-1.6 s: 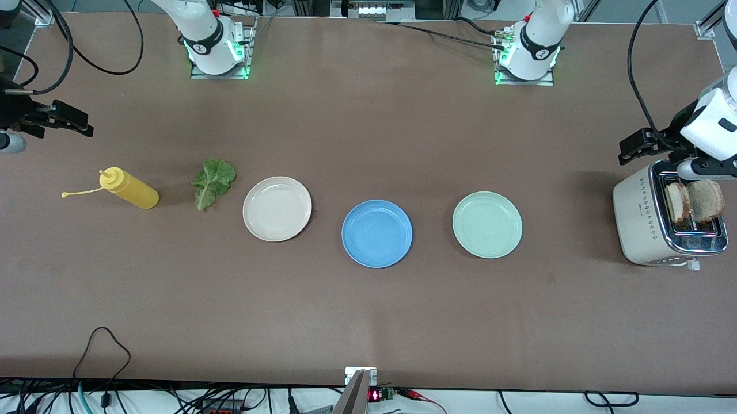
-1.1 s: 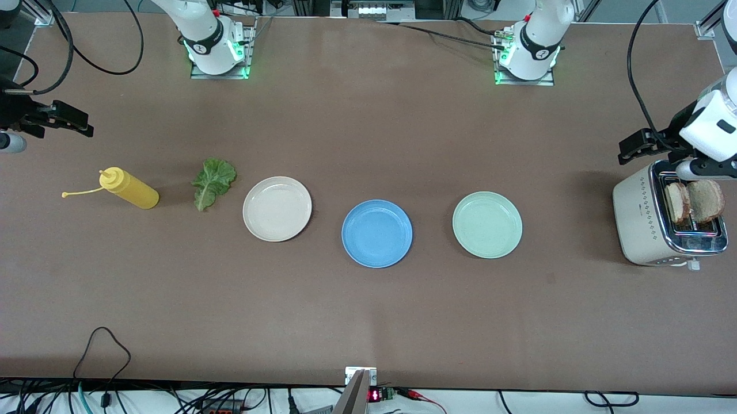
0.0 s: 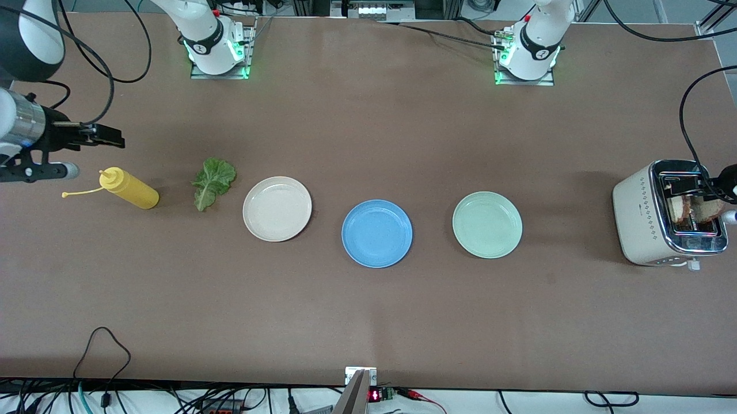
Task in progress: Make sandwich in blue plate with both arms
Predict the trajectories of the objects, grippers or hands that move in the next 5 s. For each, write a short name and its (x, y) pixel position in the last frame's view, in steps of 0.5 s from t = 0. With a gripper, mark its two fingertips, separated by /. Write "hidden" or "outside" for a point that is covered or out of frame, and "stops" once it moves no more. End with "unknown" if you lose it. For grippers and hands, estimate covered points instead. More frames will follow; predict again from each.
green lettuce leaf: (213, 182) (213, 182) (213, 182) (213, 182) (213, 182) (213, 182) (213, 183) (212, 184) (219, 182) (232, 178) (291, 184)
bread slice: (678, 207) (679, 205) (680, 203) (617, 207) (516, 216) (414, 224) (382, 226) (368, 226) (369, 230) (375, 233) (377, 233)
robot's left gripper: (664, 195)/(699, 198) (658, 197)/(678, 199) (668, 198)/(671, 198) (691, 179)/(694, 180) (524, 201)/(527, 202) (406, 213)/(408, 213) (370, 218)/(373, 218) (361, 216)/(365, 215) (375, 233)/(396, 231) (421, 244)/(449, 246) (528, 239)/(565, 240)
robot's right gripper: (80, 147)/(121, 144) (119, 165)/(156, 162) (161, 187)/(193, 185) (173, 199)/(203, 197) (177, 198)/(207, 196) (183, 197)/(210, 195) (196, 197)/(201, 197) (195, 199)/(197, 199) (194, 199)/(196, 199) (205, 195)/(207, 195) (268, 188)/(269, 189)

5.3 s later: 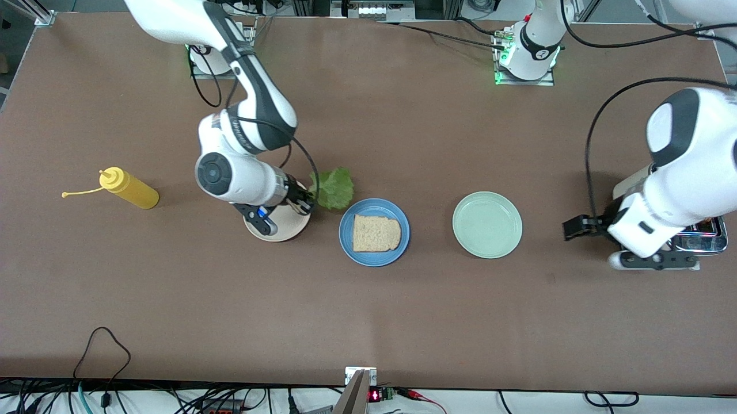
green lettuce leaf: (332, 189) (363, 212) (380, 225) (378, 230) stops
robot's left gripper: (563, 237)/(602, 237) (623, 199)/(668, 198) (623, 176)/(668, 173) (622, 169)/(667, 167) (621, 168)/(666, 166) (621, 168)/(667, 166) (622, 168)/(667, 166) (622, 168)/(667, 166) (622, 168)/(668, 166) (624, 166)/(670, 164) (628, 166)/(674, 164)
robot's right gripper: (305, 195)/(306, 196) (348, 217)/(349, 219) (358, 221)/(359, 223) (357, 225)/(359, 228) (352, 217)/(361, 237) (332, 215)/(350, 239) (276, 208)/(301, 228) (216, 190)/(248, 201) (128, 156)/(163, 155) (63, 153)/(96, 139) (39, 174)/(66, 146)

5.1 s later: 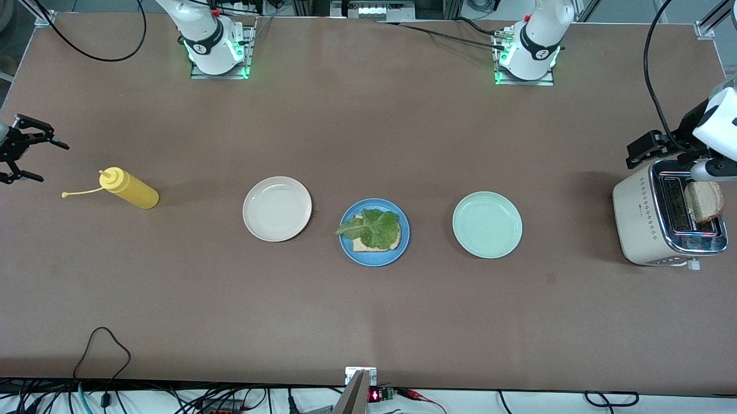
yellow mustard bottle: (130, 189) (130, 189) (130, 189) (130, 189) (130, 189) (132, 192) (142, 196) (165, 203) (189, 210) (225, 213) (268, 205)
robot's left gripper: (628, 166)/(675, 164) (630, 166)/(676, 164) (630, 166)/(676, 164) (630, 167)/(676, 164) (629, 167)/(676, 165) (629, 167)/(676, 165) (629, 167)/(675, 165) (630, 167)/(676, 165) (624, 180)/(669, 178) (650, 190)/(692, 184) (702, 204)/outside
robot's right gripper: (43, 178)/(67, 149) (66, 186)/(81, 157) (86, 192)/(99, 164) (115, 205)/(129, 178) (124, 207)/(137, 180) (136, 212)/(149, 184) (148, 212)/(156, 193) (156, 228)/(162, 209) (175, 230)/(181, 210) (213, 225)/(221, 205) (246, 214)/(257, 196)

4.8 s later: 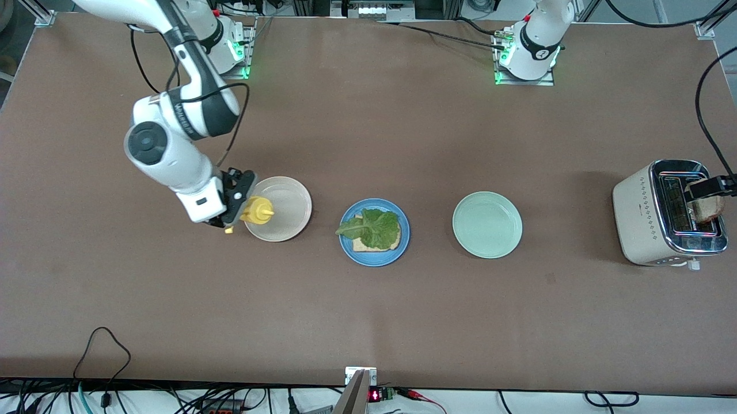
yellow mustard bottle: (256, 210) (282, 198) (303, 199) (308, 209) (263, 206) (200, 197) (138, 187) (118, 181) stops
bread slice: (705, 200) (705, 200) (704, 200) (703, 198) (640, 201) (554, 207) (468, 212) (411, 216) (381, 220) (376, 222) (372, 224)
robot's left gripper: (682, 198)/(723, 193) (706, 203)/outside (687, 196)/(710, 200) (695, 193)/(700, 194) (726, 181)/(731, 182) (628, 171)/(631, 174) (486, 205)/(489, 206) (413, 209)/(415, 209) (384, 214)/(386, 214) (384, 218)/(385, 218) (379, 219)/(381, 219)
robot's right gripper: (231, 220)/(241, 200) (265, 208)/(276, 191) (288, 210)/(296, 193) (295, 220)/(302, 203) (252, 233)/(266, 217) (197, 221)/(209, 201) (133, 210)/(140, 187) (126, 198)/(130, 177) (137, 196)/(141, 177) (137, 198)/(142, 180) (131, 202)/(139, 177)

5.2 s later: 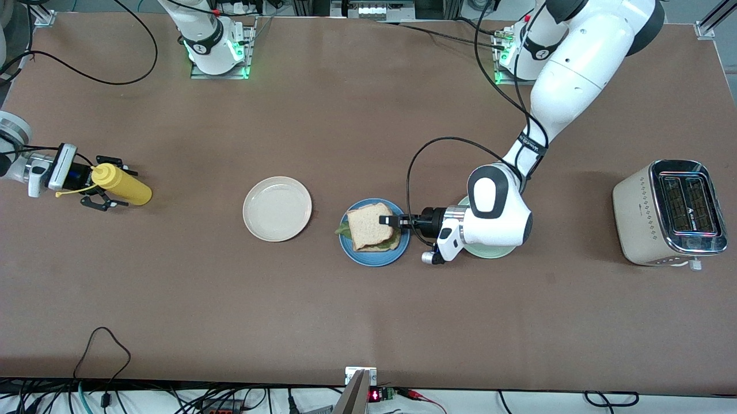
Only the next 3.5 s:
robot's left gripper: (378, 221)/(380, 221) (378, 229)/(391, 228) (400, 240)/(414, 241) (425, 238)/(441, 243) (486, 234)/(518, 244) (586, 226)/(629, 231) (629, 177)/(676, 179) (620, 156)/(664, 156)
robot's right gripper: (128, 203)/(137, 175) (114, 206)/(124, 178) (61, 203)/(72, 174) (4, 196)/(22, 160) (6, 179)/(41, 144) (69, 156)/(114, 137) (77, 152)/(123, 141) (66, 141)/(112, 132)

